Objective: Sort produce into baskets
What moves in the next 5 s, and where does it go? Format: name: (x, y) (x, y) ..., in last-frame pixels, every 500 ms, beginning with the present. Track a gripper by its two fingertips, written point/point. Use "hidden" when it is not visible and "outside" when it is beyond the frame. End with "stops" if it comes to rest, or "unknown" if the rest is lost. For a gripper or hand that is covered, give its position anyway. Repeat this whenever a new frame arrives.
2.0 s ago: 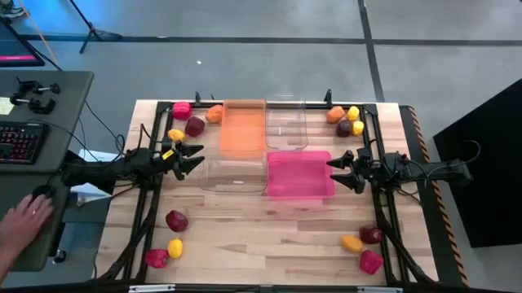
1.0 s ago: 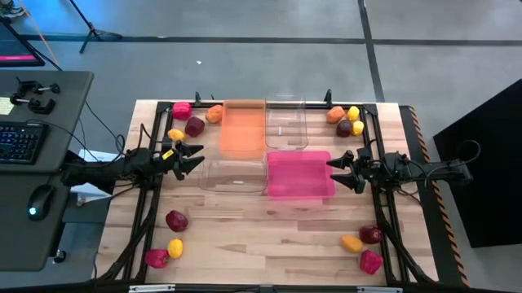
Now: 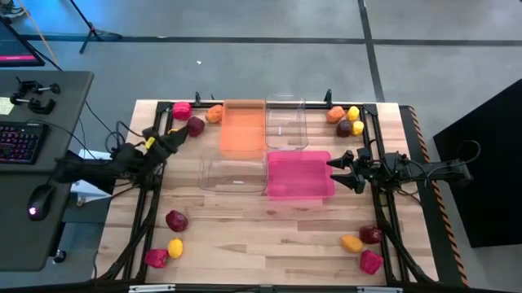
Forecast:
dark red onion: (195, 126) (195, 126) (194, 127) (194, 128) (195, 129) (195, 129) (200, 126) (214, 120) (227, 114) (236, 120) (243, 129)
robot's left gripper: (192, 126)/(188, 130) (188, 123)/(204, 130) (180, 118)/(196, 126) (185, 119)/(198, 128) (188, 123)/(202, 131) (189, 125)/(202, 133) (190, 129)/(203, 136) (192, 130)/(205, 136) (214, 112)/(227, 116) (236, 109)/(247, 118) (238, 116)/(252, 126)

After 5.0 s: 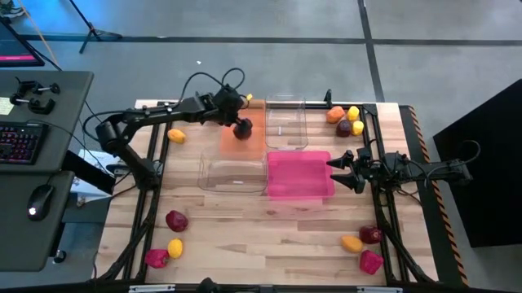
dark red onion: (243, 129) (247, 133) (251, 138) (255, 143) stops
dark red onion: (370, 234) (370, 234) (370, 234) (370, 234) (370, 234) (370, 234) (370, 234) (370, 234) (372, 235) (320, 175) (271, 132)
robot's left gripper: (238, 116)/(252, 126) (238, 101)/(250, 113) (232, 94)/(244, 105) (236, 78)/(247, 90) (237, 86)/(247, 97) (235, 85)/(244, 97) (236, 84)/(245, 96) (236, 84)/(245, 96) (236, 82)/(245, 94) (228, 67)/(236, 81) (223, 71)/(227, 89)
robot's right gripper: (330, 176)/(326, 164) (330, 174)/(326, 162) (355, 126)/(347, 128) (346, 130)/(341, 128) (329, 145)/(336, 138) (354, 208)/(370, 204) (361, 229)/(377, 221) (364, 242)/(379, 230) (367, 242)/(376, 230) (324, 191)/(332, 181) (252, 133)/(258, 124)

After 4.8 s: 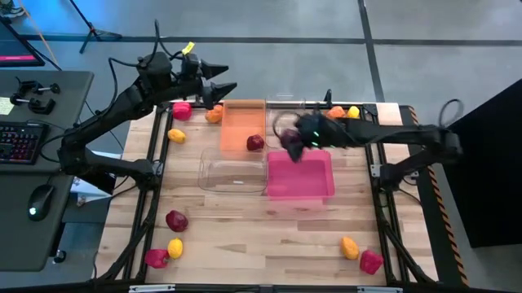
dark red onion: (290, 138) (244, 124) (244, 120) (241, 116) stops
dark purple onion: hidden (344, 129) (344, 129) (344, 129) (344, 129) (344, 129) (343, 129) (341, 128) (322, 120) (283, 124) (252, 124)
robot's left gripper: (229, 69)/(236, 85) (208, 75)/(211, 93) (212, 86)/(214, 102) (210, 82)/(215, 99) (210, 79)/(217, 95) (212, 70)/(220, 86) (215, 72)/(223, 86) (215, 72)/(224, 87) (216, 72)/(225, 87) (223, 74)/(230, 88) (224, 74)/(230, 88)
robot's right gripper: (281, 144)/(289, 135) (238, 126)/(246, 120) (237, 124)/(246, 117) (240, 115)/(251, 107) (299, 129)/(312, 120) (334, 125)/(351, 127) (331, 132)/(347, 132) (335, 134)/(345, 131) (314, 127)/(323, 125) (272, 135)/(278, 131) (246, 128)/(252, 123)

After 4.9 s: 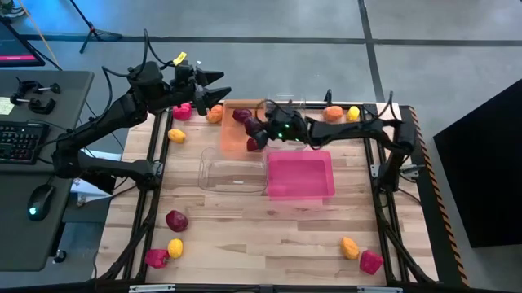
dark purple onion: (253, 126) (247, 121) (234, 129) (236, 131) stops
robot's left gripper: (224, 74)/(230, 88) (224, 75)/(231, 89) (224, 75)/(231, 89) (224, 75)/(231, 90) (238, 104)/(236, 119) (240, 180)/(242, 196) (215, 199)/(224, 215) (195, 202)/(195, 225) (182, 203)/(177, 225) (182, 209)/(174, 231) (180, 211)/(172, 233)
robot's right gripper: (247, 131)/(254, 126) (245, 124)/(253, 117) (252, 117)/(262, 109) (302, 164)/(312, 152) (323, 214)/(333, 207) (325, 216)/(332, 204) (322, 209)/(328, 196) (317, 200)/(327, 188) stops

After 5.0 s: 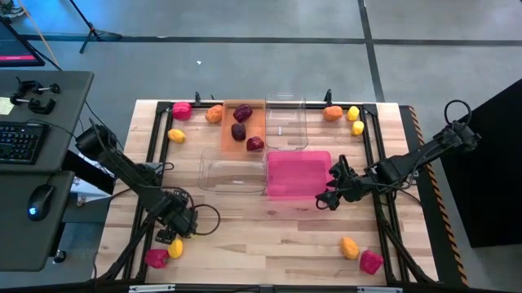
dark red onion: hidden hidden (210, 197) (248, 144) (260, 123) (254, 110) (252, 109) (255, 120) stops
robot's left gripper: (180, 211)/(172, 233) (179, 214)/(177, 228) (210, 187)/(213, 202) (246, 134)/(253, 148) (262, 117)/(270, 129) (247, 102)/(257, 111) (241, 99)/(254, 107) (242, 103)/(256, 115) (238, 121)/(249, 140) (229, 144)/(240, 165) (217, 156)/(229, 173)
robot's right gripper: (316, 196)/(326, 185) (316, 195)/(326, 183) (316, 194)/(326, 183) (310, 187)/(320, 176) (305, 176)/(316, 168) (298, 176)/(309, 169) (289, 173)/(300, 168) (288, 172)/(299, 165) (287, 175)/(298, 169) (287, 178)/(298, 170) (283, 180)/(294, 173)

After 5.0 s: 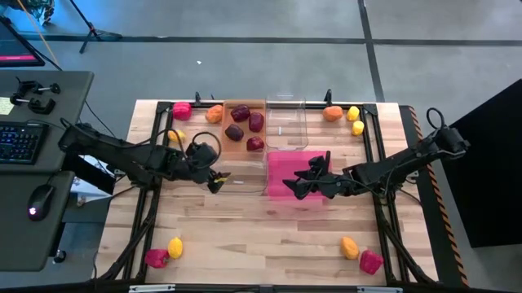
yellow lemon: (175, 248) (175, 248) (175, 248) hidden hidden (201, 212) (216, 154) (230, 167) (242, 182) stops
robot's left gripper: (217, 156)/(229, 173) (205, 169)/(217, 183) (173, 226)/(185, 242) (164, 241)/(184, 249) (167, 244)/(183, 250) (200, 212)/(206, 216) (216, 151)/(223, 157) (226, 150)/(235, 159) (227, 157)/(236, 170) stops
robot's right gripper: (283, 180)/(294, 173) (281, 174)/(291, 168) (281, 173)/(291, 168) (283, 177)/(293, 171) (284, 179)/(295, 172) (281, 182)/(291, 174) (280, 183)/(288, 174) (280, 190)/(285, 181) (303, 224)/(309, 213) (345, 257)/(361, 246) (341, 254)/(354, 244)

